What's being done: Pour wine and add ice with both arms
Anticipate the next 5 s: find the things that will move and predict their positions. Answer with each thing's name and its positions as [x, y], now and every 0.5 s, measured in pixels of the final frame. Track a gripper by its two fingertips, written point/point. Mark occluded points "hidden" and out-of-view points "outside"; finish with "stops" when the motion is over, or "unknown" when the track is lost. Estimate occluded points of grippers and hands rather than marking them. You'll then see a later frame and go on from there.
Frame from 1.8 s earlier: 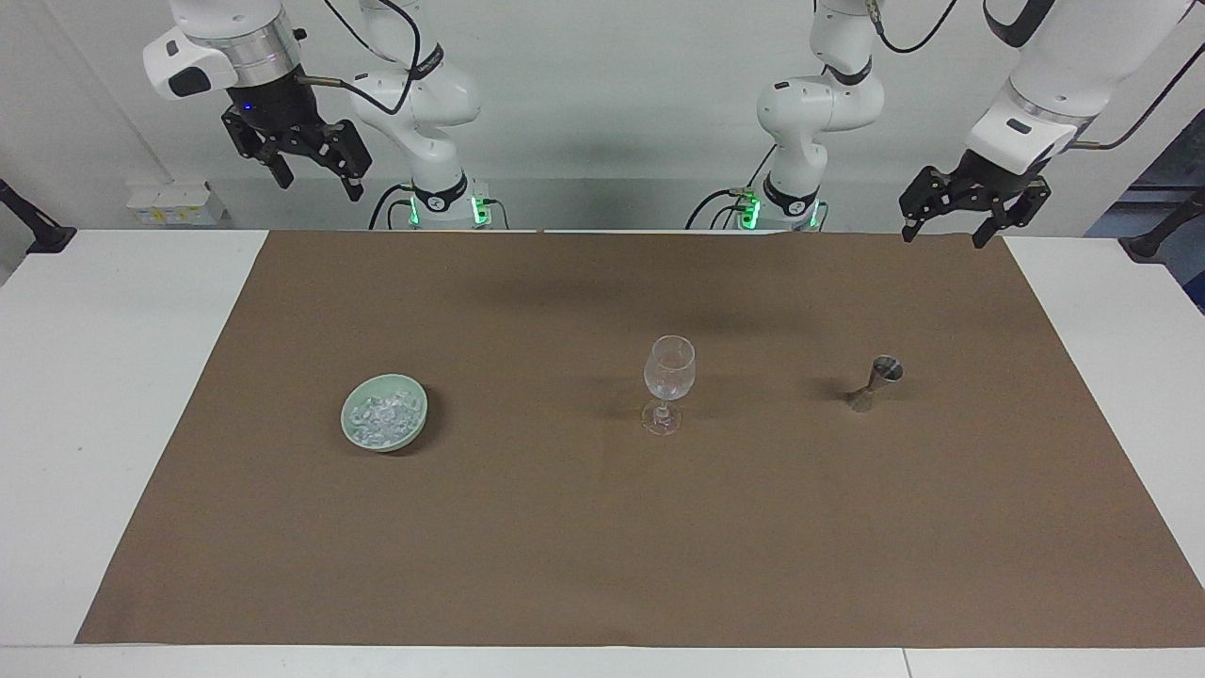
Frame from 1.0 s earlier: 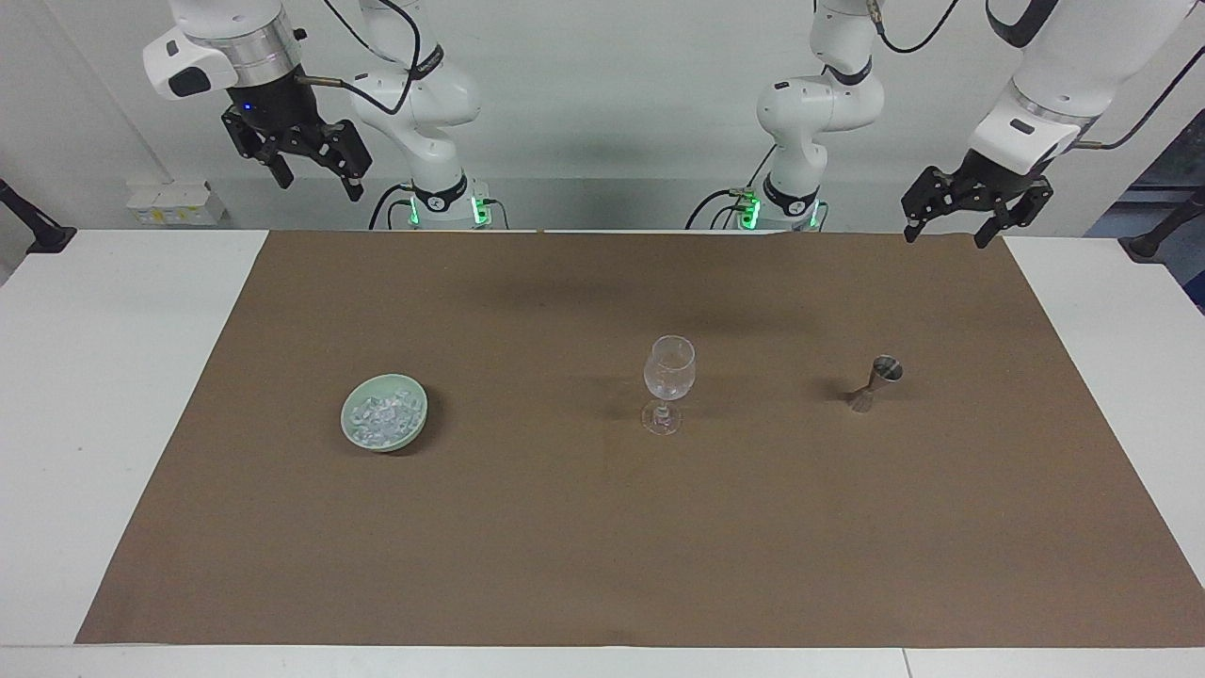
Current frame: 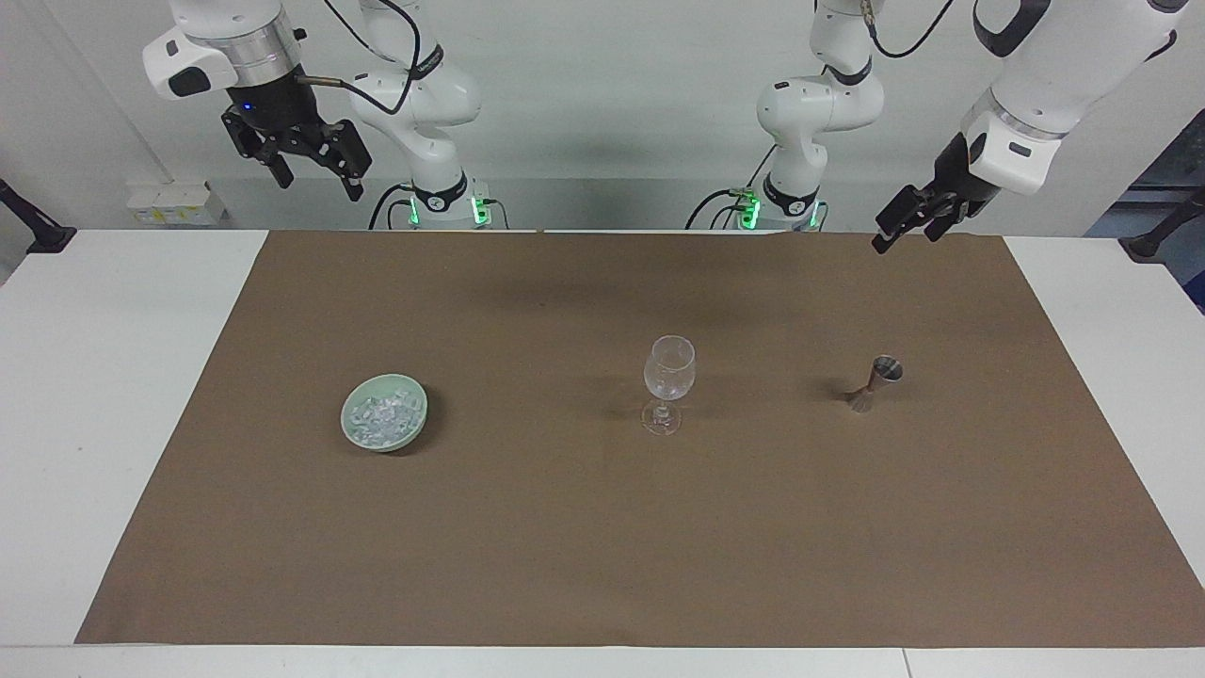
robot's left gripper: [881, 247]/[930, 237] [893, 263]/[919, 239] [914, 289]/[914, 248] [946, 321]/[932, 275] [952, 353]/[934, 306] [936, 390]/[916, 343] [915, 399]/[895, 356] [897, 411]/[875, 369] [891, 415]/[869, 373] stops
robot's right gripper: [290, 183]/[355, 196] [288, 183]/[353, 196] [283, 183]/[347, 196] [283, 183]/[347, 196] [267, 183]/[330, 197] [261, 187]/[324, 202] [262, 195]/[324, 210] [265, 203]/[329, 215] stops

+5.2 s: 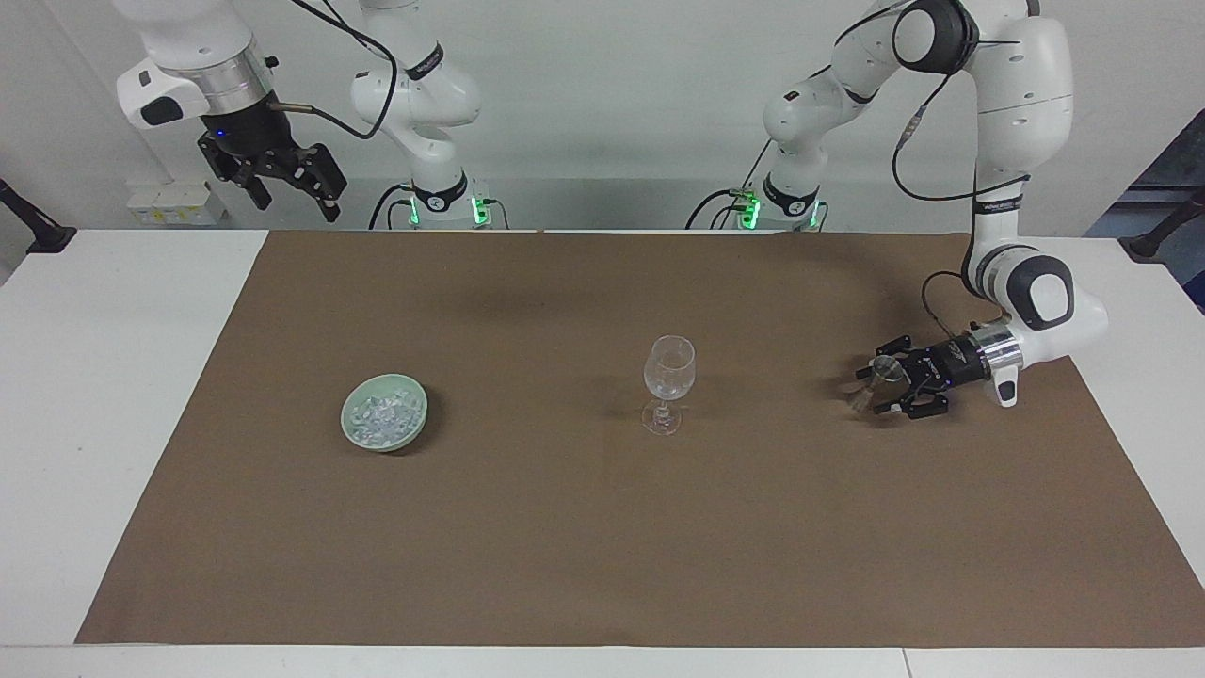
metal jigger: [876, 384] [876, 385] [876, 386] [876, 384] [880, 376] [876, 358] [855, 337] [802, 330] [760, 335] [734, 335] [722, 334]
robot's left gripper: [876, 411]/[859, 379] [875, 409]/[859, 380] [867, 400]/[862, 390] [866, 399]/[861, 389] [870, 392]/[865, 382] [867, 371]/[861, 360] [846, 353]/[840, 341] [794, 347]/[788, 335] [751, 353]/[746, 340] [726, 354]/[721, 342] [714, 351]/[710, 340]

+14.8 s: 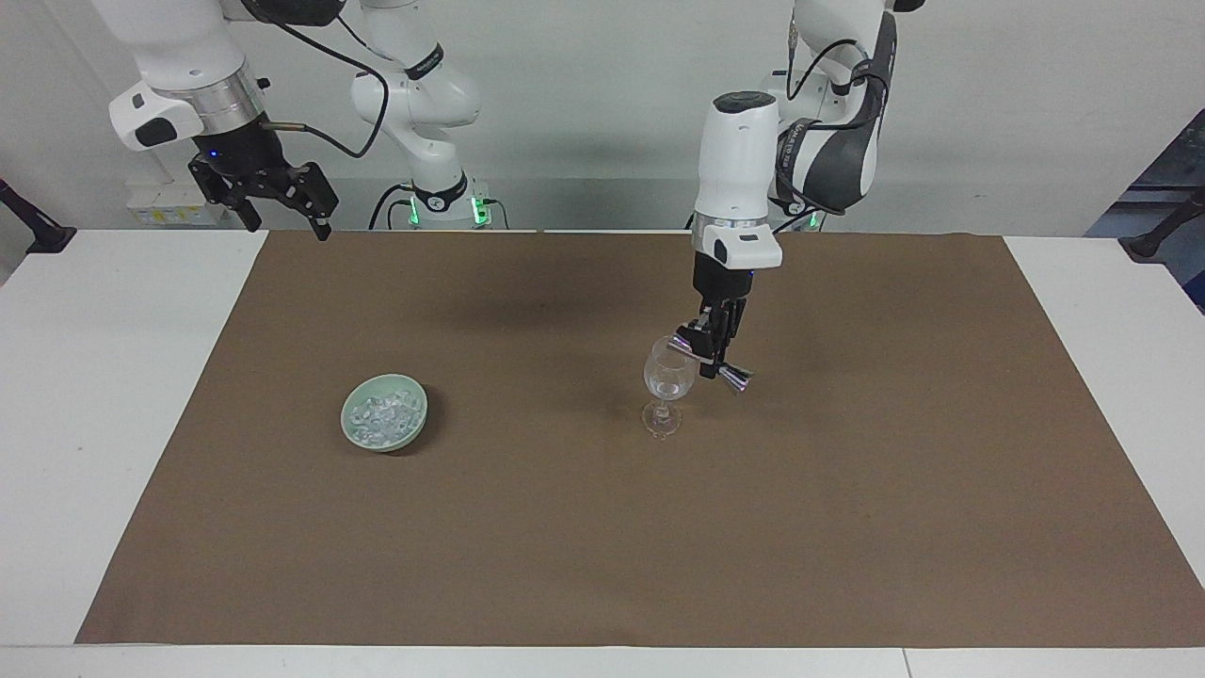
metal jigger: [708, 360] [708, 360] [708, 360] [708, 360] [708, 360] [708, 360] [708, 352] [712, 347] [756, 351] [812, 355] [856, 359]
robot's left gripper: [708, 377]/[714, 371] [707, 377]/[713, 371] [707, 377]/[713, 371] [707, 378]/[712, 372] [707, 378]/[713, 372] [708, 378]/[713, 372] [710, 372]/[715, 366] [699, 361]/[700, 353] [750, 368]/[746, 357] [809, 375]/[803, 364] [851, 375]/[846, 364]
robot's right gripper: [258, 227]/[324, 235] [258, 227]/[324, 235] [258, 227]/[324, 235] [258, 227]/[324, 235] [258, 227]/[324, 235] [258, 227]/[324, 235] [258, 227]/[324, 235] [257, 227]/[323, 235] [254, 238]/[319, 246] [282, 304]/[342, 312] [320, 365]/[377, 371]

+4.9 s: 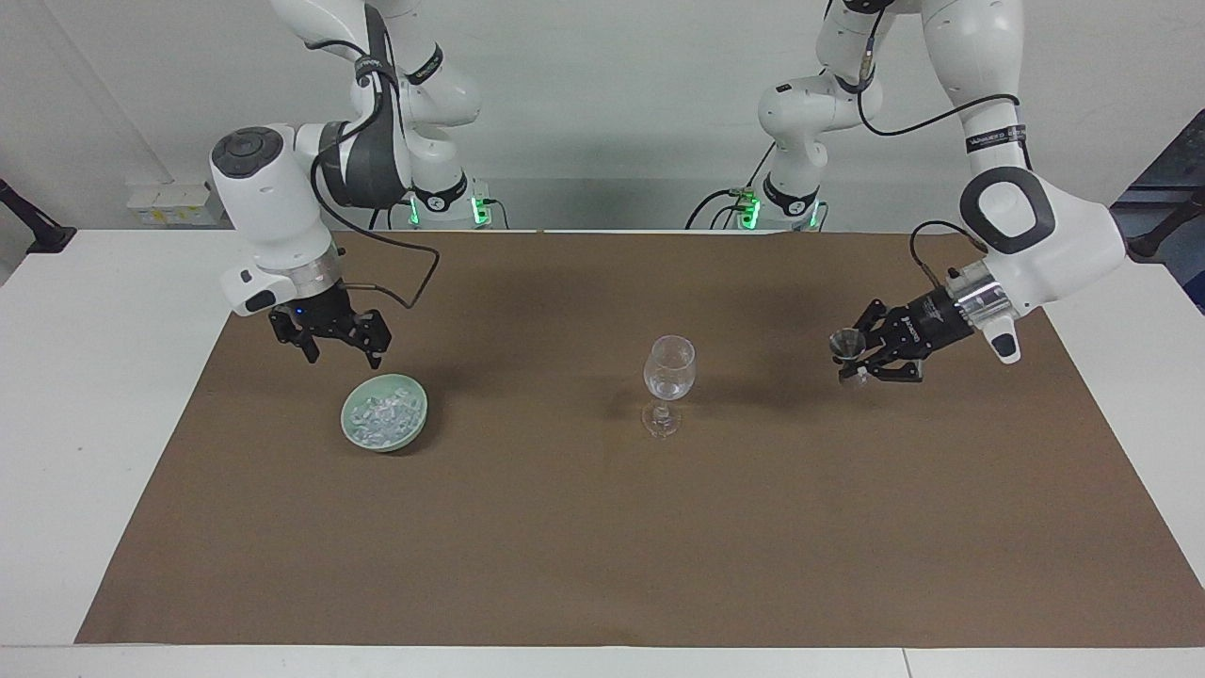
metal jigger: [851, 358] [887, 368] [892, 382] [883, 383] stops
clear ice cube: [382, 411] [382, 411] [382, 411] [382, 411] [381, 409] [367, 393] [364, 357] [398, 332] [502, 335] [592, 332] [648, 333]
robot's left gripper: [843, 375]/[838, 364] [882, 383]/[876, 372] [882, 399]/[876, 388] [875, 397]/[868, 387] [866, 396]/[860, 385] [865, 398]/[859, 388] [880, 408]/[857, 371] [910, 394]/[892, 355] [953, 366]/[944, 332] [971, 349]/[978, 321] [962, 317]/[999, 297]
robot's right gripper: [317, 359]/[375, 365] [335, 394]/[386, 398] [355, 409]/[395, 411] [370, 413]/[404, 414] [377, 414]/[395, 416] [359, 398]/[380, 399] [354, 356]/[376, 359] [390, 331]/[412, 334] [493, 329]/[516, 331] [584, 334]/[606, 335] [644, 339]/[665, 340]

